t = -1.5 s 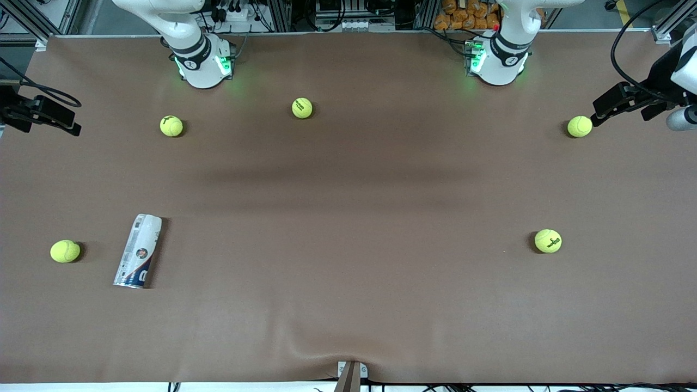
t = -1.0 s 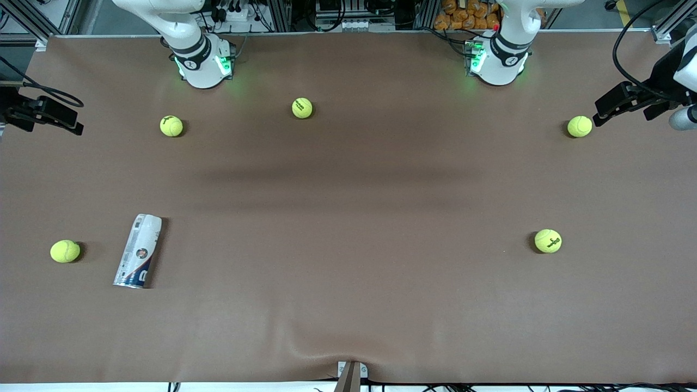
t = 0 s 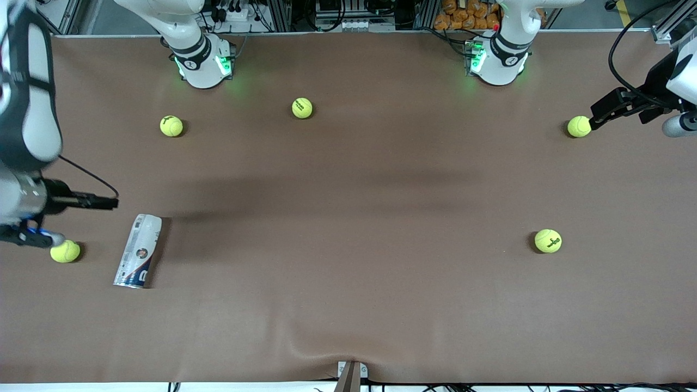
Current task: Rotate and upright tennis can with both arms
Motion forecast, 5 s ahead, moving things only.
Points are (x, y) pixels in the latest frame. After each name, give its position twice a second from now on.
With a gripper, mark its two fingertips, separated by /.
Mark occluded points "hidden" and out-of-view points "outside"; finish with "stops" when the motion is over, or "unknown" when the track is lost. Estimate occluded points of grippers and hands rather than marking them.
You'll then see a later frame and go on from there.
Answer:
white and blue tennis can: (138, 250) (138, 250) (138, 250) (138, 250) (160, 254) (182, 258) (266, 241) (315, 225) (322, 226) stops
robot's left gripper: (593, 126)/(639, 120) (592, 126)/(638, 120) (592, 126)/(638, 120) (591, 127)/(636, 120) (591, 127)/(636, 121) (589, 127)/(635, 121) (588, 128)/(634, 121) (588, 128)/(634, 121) (588, 128)/(634, 121) (587, 128)/(632, 122) (561, 137)/(604, 133)
robot's right gripper: (81, 198)/(115, 204) (114, 234)/(143, 235) (120, 251)/(149, 249) (127, 243)/(154, 241) (137, 242)/(158, 239) (161, 255)/(177, 243) (246, 242)/(255, 224) (305, 232)/(305, 214) (311, 239)/(311, 213) (305, 235)/(307, 207) (201, 228)/(228, 198)

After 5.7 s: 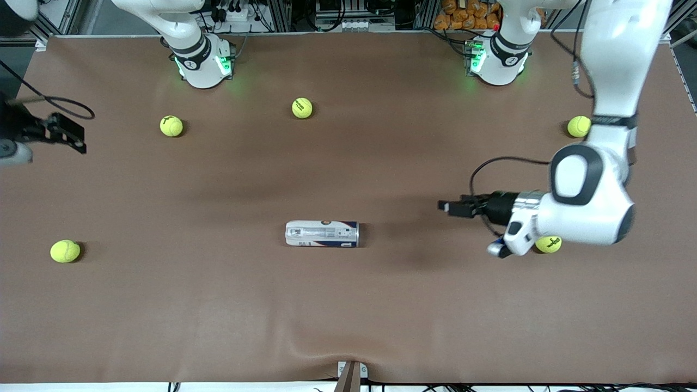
white and blue tennis can: (322, 233) (322, 233) (322, 233) (322, 233) (322, 233) (321, 234) (333, 238) (357, 244) (368, 238) (349, 206) (348, 185)
robot's left gripper: (440, 203)/(461, 197) (401, 235)/(416, 227) (379, 239)/(388, 236) (364, 234)/(370, 234) (354, 230)/(360, 230) (343, 230)/(345, 230) (346, 238)/(347, 238) (379, 249)/(380, 250) (378, 231)/(379, 231) (346, 198)/(348, 198) (339, 167)/(340, 167)
robot's right gripper: (34, 160)/(84, 152) (41, 131)/(86, 134) (38, 132)/(81, 135) (42, 132)/(84, 136) (38, 132)/(81, 135) (38, 131)/(81, 134) (38, 130)/(81, 134) (38, 130)/(81, 134) (37, 130)/(80, 134) (32, 131)/(75, 135) (32, 131)/(74, 135)

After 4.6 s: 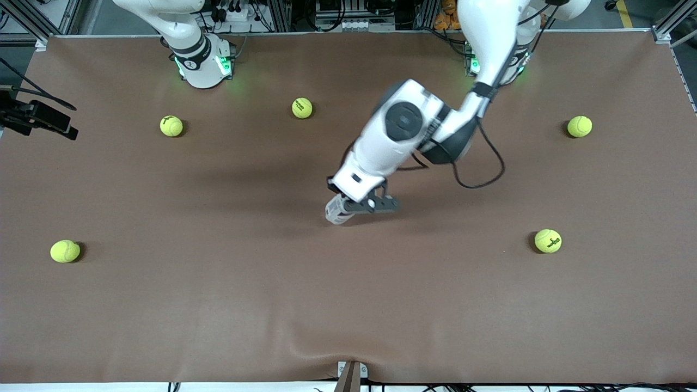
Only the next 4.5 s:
white and blue tennis can: (347, 203) (348, 182) (348, 173) stops
robot's left gripper: (343, 195)/(345, 195) (338, 166)/(340, 165) (334, 167)/(345, 166) (338, 160)/(374, 154) (461, 148)/(503, 136) (551, 131)/(595, 122) (560, 129)/(602, 120) (583, 125)/(626, 116) (592, 120)/(637, 113) (596, 119)/(641, 111)

